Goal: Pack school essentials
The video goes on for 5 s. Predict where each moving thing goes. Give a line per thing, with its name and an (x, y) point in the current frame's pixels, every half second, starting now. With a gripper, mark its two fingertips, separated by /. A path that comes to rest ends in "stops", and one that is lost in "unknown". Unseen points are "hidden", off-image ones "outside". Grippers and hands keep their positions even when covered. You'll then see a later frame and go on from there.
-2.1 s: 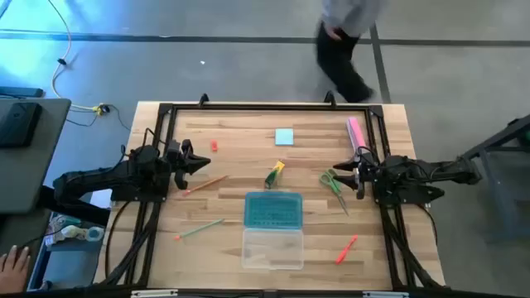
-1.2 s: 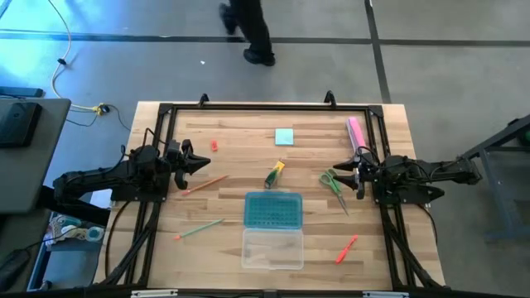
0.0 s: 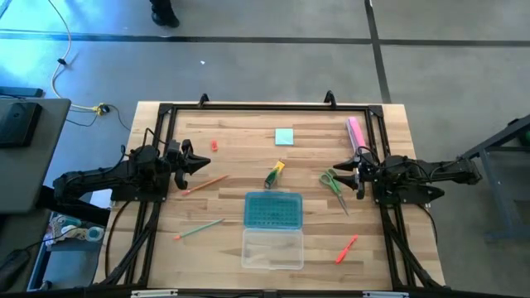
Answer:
robot's right gripper: (332, 177)/(333, 168) (333, 173)/(332, 167) (334, 163)/(334, 162) (343, 164)/(338, 163) (344, 194)/(343, 187) (352, 225)/(348, 212) (346, 254)/(341, 242) (342, 265)/(336, 253) (343, 264)/(337, 252) (343, 261)/(338, 250) (341, 257)/(340, 254)

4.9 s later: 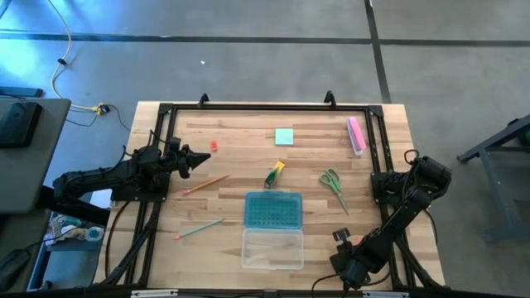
red pen: (349, 250) hidden (329, 255) (312, 254) (296, 252) (280, 251) stops
robot's left gripper: (210, 155)/(210, 155) (210, 155)/(210, 155) (210, 156)/(210, 156) (211, 156)/(211, 156) (211, 157)/(211, 157) (211, 156)/(211, 156) (211, 156)/(211, 159) (204, 151)/(204, 156) (200, 156)/(201, 160) (195, 172)/(198, 175) (194, 183)/(196, 186)
robot's right gripper: (342, 258)/(340, 253) (340, 257)/(339, 254) (316, 253)/(317, 250) (274, 224)/(275, 222) (268, 243)/(269, 240) (269, 250)/(269, 246) (267, 247)/(269, 238) (280, 207)/(284, 198) (308, 166)/(313, 158) (319, 147)/(326, 140) (319, 140)/(326, 134)

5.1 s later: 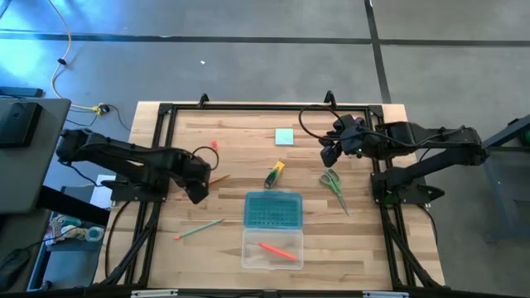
orange pencil: (205, 185) (205, 185) (205, 185) (205, 185) (204, 185) (208, 186) (227, 193) (258, 198) (263, 219) (269, 241) (270, 243)
robot's left gripper: (193, 184)/(196, 188) (189, 188)/(192, 192) (181, 190)/(185, 196) (184, 190)/(189, 196) (184, 193)/(188, 198) (187, 195)/(188, 196) (209, 196)/(210, 198) (251, 209)/(251, 211) (258, 236)/(258, 238) (250, 255)/(250, 256) (250, 257)/(250, 259)

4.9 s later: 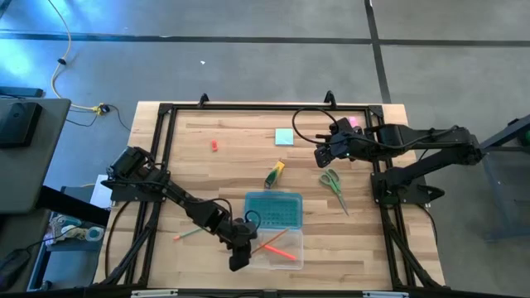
orange pencil: (268, 242) (275, 249) stops
robot's left gripper: (250, 257)/(250, 259) (249, 256)/(249, 261) (253, 251)/(253, 256) (244, 217)/(245, 222) (211, 212)/(213, 217) (202, 213)/(205, 217) (213, 189)/(216, 193) (215, 173)/(219, 176) (221, 170)/(225, 173) stops
robot's right gripper: (317, 145)/(325, 141) (317, 145)/(325, 141) (316, 148)/(324, 144) (316, 151)/(324, 147) (321, 154)/(329, 150) (322, 154)/(330, 149) (333, 164)/(340, 159) (331, 175)/(339, 170) (328, 176)/(335, 172) stops

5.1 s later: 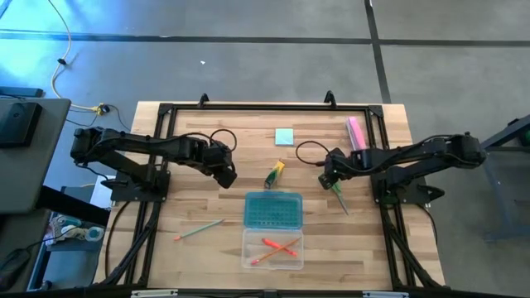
green-handled scissors: (335, 190) (335, 190) (336, 190) (337, 190) (330, 192) (312, 192) (291, 199) (274, 217) (272, 237) (274, 247) (271, 251)
robot's left gripper: (221, 169)/(225, 172) (221, 169)/(225, 172) (221, 169)/(225, 172) (221, 169)/(225, 172) (221, 169)/(225, 172) (221, 173)/(224, 176) (221, 164)/(223, 167) (220, 158)/(222, 161) (220, 158)/(222, 161) (220, 158)/(222, 162) (216, 160)/(218, 163)
robot's right gripper: (325, 175)/(331, 171) (325, 176)/(331, 172) (327, 180)/(333, 176) (330, 179)/(332, 178) (327, 183)/(329, 182) (301, 182)/(302, 180) (285, 181)/(286, 179) (263, 213)/(264, 210) (259, 234)/(260, 231) (260, 242)/(261, 236) (258, 242)/(261, 233)

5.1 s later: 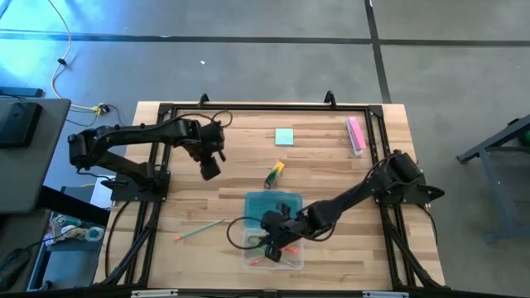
green pencil: (200, 229) (200, 229) (200, 229) (200, 229) (200, 229) (200, 229) (200, 230) (201, 231) (213, 222) (230, 210) (247, 204)
robot's left gripper: (211, 162)/(213, 166) (196, 180)/(198, 184) (184, 206)/(185, 211) (175, 222)/(177, 229) (178, 233)/(181, 241) (176, 235)/(179, 243) (177, 238)/(180, 246) (179, 242)/(179, 243) (188, 235)/(188, 237) (222, 220)/(223, 222) (241, 213)/(241, 215)
robot's right gripper: (259, 237)/(261, 228) (265, 198)/(270, 192) (267, 178)/(272, 171) (269, 169)/(273, 163) (272, 152)/(277, 146) (273, 157)/(277, 151) (273, 159)/(278, 153) (273, 159)/(278, 152) (275, 157)/(279, 151) (286, 136)/(292, 130) (289, 133)/(296, 128)

